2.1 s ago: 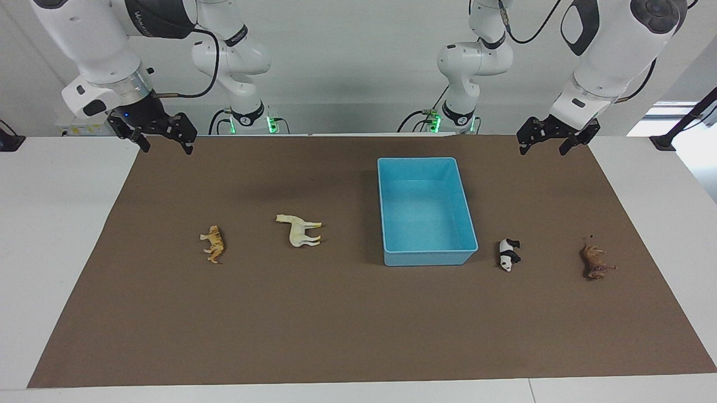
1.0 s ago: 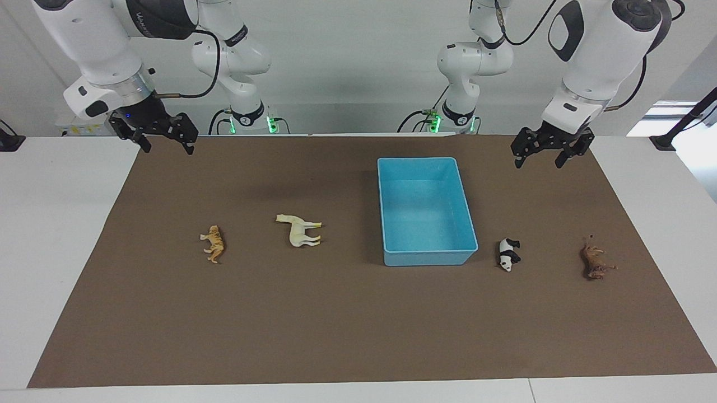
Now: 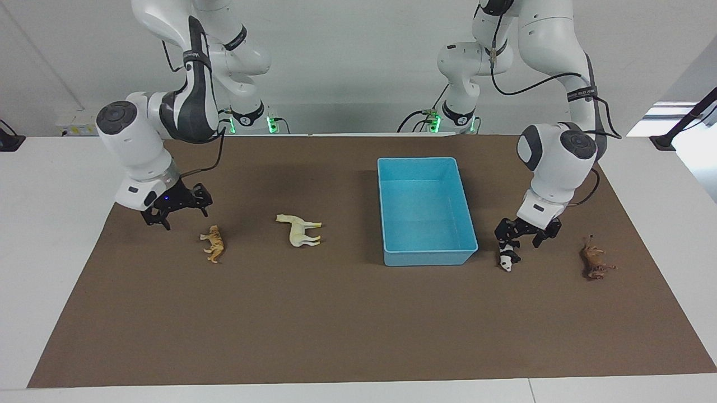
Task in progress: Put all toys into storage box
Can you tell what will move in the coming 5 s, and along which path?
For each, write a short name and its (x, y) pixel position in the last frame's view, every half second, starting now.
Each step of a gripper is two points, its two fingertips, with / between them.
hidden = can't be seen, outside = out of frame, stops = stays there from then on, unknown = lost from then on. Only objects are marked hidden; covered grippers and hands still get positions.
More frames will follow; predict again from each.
orange toy tiger: (214, 243) (214, 243) (214, 243) (214, 243) (213, 243) (208, 243) (208, 243) (293, 213) (393, 187) (414, 201) (414, 201)
toy panda: (509, 254) (509, 254) (509, 254) (512, 253) (515, 242) (427, 232) (400, 222) stops
robot's left gripper: (504, 248)/(535, 246) (495, 249)/(526, 248) (497, 253)/(521, 253) (504, 255)/(517, 255) (506, 242)/(519, 240) (415, 218)/(432, 215) (444, 214)/(478, 210) (573, 235)/(612, 235) (600, 253)/(636, 253) (591, 261)/(625, 261) (578, 258)/(611, 258)
robot's right gripper: (170, 228)/(204, 216) (192, 243)/(224, 228) (196, 243)/(227, 230) (199, 249)/(229, 237) (195, 248)/(224, 239) (206, 244)/(216, 242) (207, 244)/(218, 242) (308, 203)/(319, 201) (399, 183)/(409, 181) (408, 184)/(431, 182) (352, 196)/(386, 201)

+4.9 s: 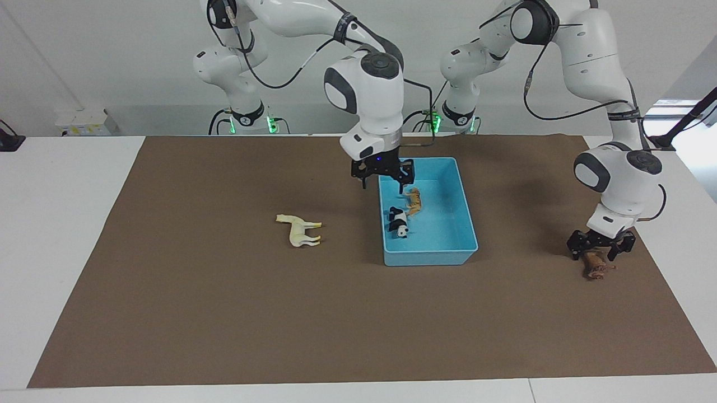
cream toy horse: (299, 229) (299, 229) (299, 229) (299, 230) (300, 230) (318, 220) (395, 191) (396, 201) stops
brown toy lion: (595, 261) (597, 264) (595, 262) (466, 213) (439, 227) stops
robot's left gripper: (578, 258)/(611, 259) (583, 260)/(600, 261) (577, 255)/(592, 254) (448, 206)/(462, 203) (440, 193)/(469, 186) (495, 140)/(530, 135) (513, 126)/(550, 123) (524, 143)/(560, 142) (521, 142)/(558, 141) stops
robot's right gripper: (365, 188)/(399, 193) (302, 226)/(335, 230) (287, 230)/(317, 231) (283, 233)/(313, 232) (291, 235)/(305, 234) (303, 223)/(317, 223) (399, 194)/(414, 192) (394, 188)/(427, 187) (259, 201)/(298, 199) (170, 214)/(210, 213) (151, 166)/(191, 166)

